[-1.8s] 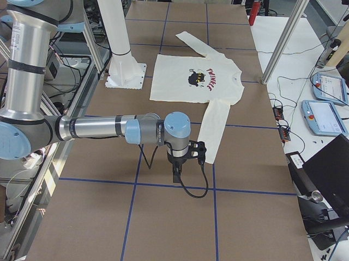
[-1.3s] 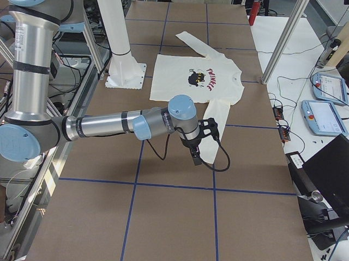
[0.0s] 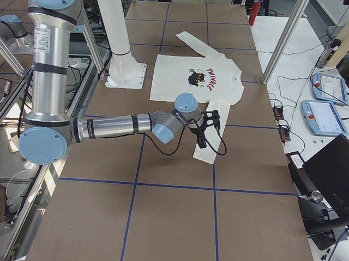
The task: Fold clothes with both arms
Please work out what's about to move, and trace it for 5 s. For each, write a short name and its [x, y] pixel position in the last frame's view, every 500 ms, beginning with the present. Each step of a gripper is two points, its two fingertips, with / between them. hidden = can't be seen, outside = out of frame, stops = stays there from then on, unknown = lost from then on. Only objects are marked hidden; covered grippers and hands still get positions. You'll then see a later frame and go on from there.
cream long-sleeve printed shirt: [200, 86] [200, 86] [200, 86] [200, 86] [200, 86] [199, 85] [199, 84] [199, 82] [198, 80] [197, 78] [197, 77]
robot's right gripper: [204, 131]/[205, 146] [211, 143]/[213, 156] [212, 151]/[213, 161] [210, 154]/[211, 163] [211, 155]/[212, 164] [213, 158]/[213, 158] [216, 144]/[216, 144] [218, 106]/[218, 106] [220, 68]/[220, 68] [218, 58]/[218, 58] [216, 51]/[216, 51]

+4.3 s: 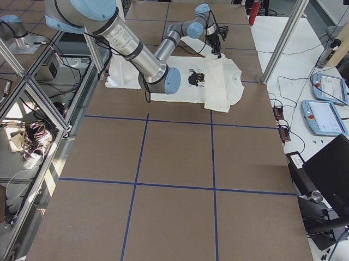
robot's left gripper: outside outside outside outside outside outside/[200, 0] [196, 7]/[191, 11] [186, 21]/[181, 25] [180, 30]/[175, 35] [178, 33]/[175, 36] [178, 34]/[176, 36]
robot's right gripper: [220, 58]/[220, 58] [217, 53]/[217, 53] [215, 47]/[215, 47] [215, 39]/[214, 43] [223, 34]/[220, 42] [227, 47]/[226, 56] [224, 74]/[228, 85] [213, 95]/[217, 108] [211, 98]/[215, 111] stops

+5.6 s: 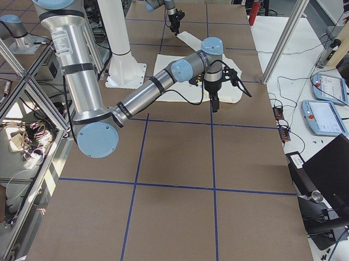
robot's left gripper: [178, 34]/[176, 36] [178, 35]/[176, 37] [178, 36]/[177, 36] [180, 35]/[180, 35] [197, 36]/[197, 36] [217, 42]/[217, 42] [226, 50]/[226, 51] [210, 69]/[210, 69] [207, 75]/[207, 75] [210, 76]/[207, 78] [210, 63]/[205, 68]

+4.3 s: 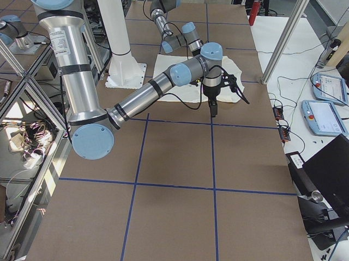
robot's left gripper: [209, 77]/[208, 78] [210, 70]/[205, 73] [211, 45]/[205, 50] [209, 29]/[202, 34] stops
robot's right gripper: [210, 103]/[213, 116] [212, 100]/[216, 113] [215, 86]/[219, 97] [215, 77]/[217, 85] [210, 78]/[212, 83] [207, 83]/[210, 86] [205, 86]/[209, 89] [203, 87]/[207, 89] [204, 88]/[206, 89] [205, 89]/[205, 89] [206, 93]/[206, 93]

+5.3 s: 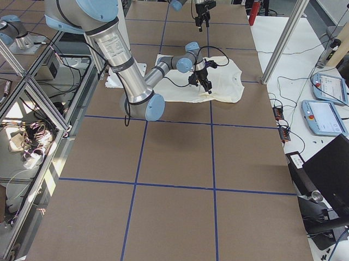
robot's left gripper: [207, 28]/[201, 32] [208, 28]/[201, 32] [208, 27]/[201, 31] [201, 27]/[196, 31] [187, 34]/[184, 37] [170, 45]/[170, 48] [163, 52]/[163, 54] [162, 54]/[162, 56] [161, 54]/[161, 57] stops
robot's right gripper: [207, 92]/[210, 94] [210, 88]/[216, 93] [209, 81]/[212, 89] [197, 77]/[197, 86] [178, 74]/[174, 84] [167, 73]/[162, 84] stops

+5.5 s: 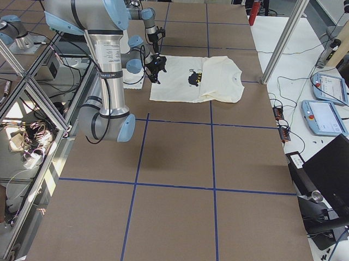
robot's right gripper: [166, 73]/[160, 84] [166, 73]/[160, 84] [166, 73]/[160, 84] [165, 75]/[160, 86] [156, 88]/[150, 96] [152, 95]/[147, 101] [151, 97]/[148, 102] [152, 97]/[148, 102] [153, 99]/[150, 102] [153, 99]/[152, 100] [155, 96]/[155, 96]

